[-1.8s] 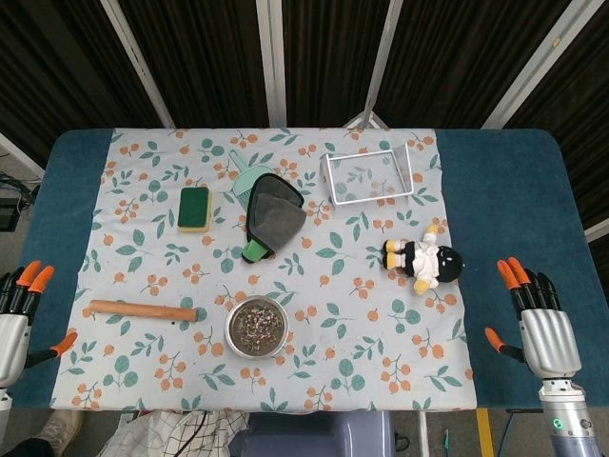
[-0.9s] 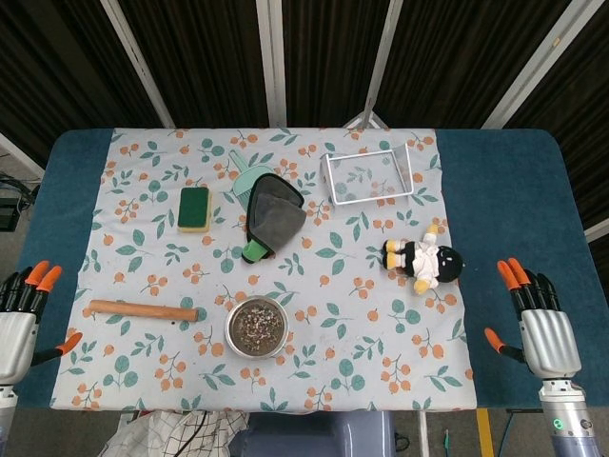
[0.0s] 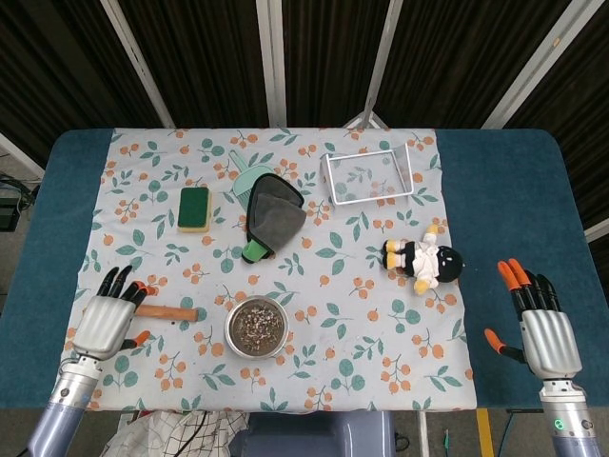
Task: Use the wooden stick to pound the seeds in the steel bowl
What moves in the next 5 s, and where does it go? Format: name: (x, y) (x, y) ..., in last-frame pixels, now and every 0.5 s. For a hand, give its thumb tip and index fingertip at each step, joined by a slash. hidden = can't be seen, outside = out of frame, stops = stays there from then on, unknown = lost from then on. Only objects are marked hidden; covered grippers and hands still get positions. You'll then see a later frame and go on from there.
wooden stick: (144, 310) (144, 310) (144, 310) (144, 310) (144, 310) (144, 317) (147, 318) (164, 298) (210, 291) (255, 300) (267, 309)
left robot hand: (147, 332)/(155, 290) (168, 324)/(169, 289) (174, 321)/(176, 292) (176, 320)/(177, 295) (181, 319)/(182, 296) (186, 318)/(186, 296) (189, 308)/(185, 288) (201, 288)/(195, 271) (236, 282)/(229, 264) (276, 298)/(273, 278) (285, 309)/(285, 290)

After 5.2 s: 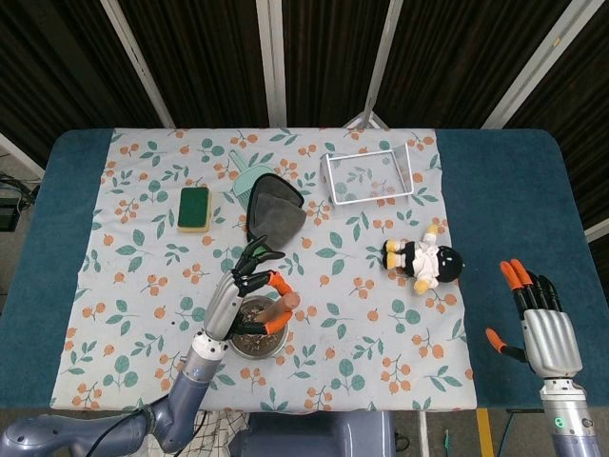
wooden stick: (272, 313) (270, 314) (266, 311) (263, 315) (248, 323) (239, 325) (252, 310) (259, 277) (215, 254) (134, 265) (108, 281)
left robot hand: (289, 313)/(290, 295) (284, 315)/(283, 296) (278, 311)/(276, 293) (276, 316)/(276, 297) (256, 325)/(257, 305) (245, 328)/(245, 307) (261, 312)/(261, 291) (274, 283)/(274, 262) (240, 261)/(238, 241) (170, 267)/(166, 249) (153, 280)/(149, 262)

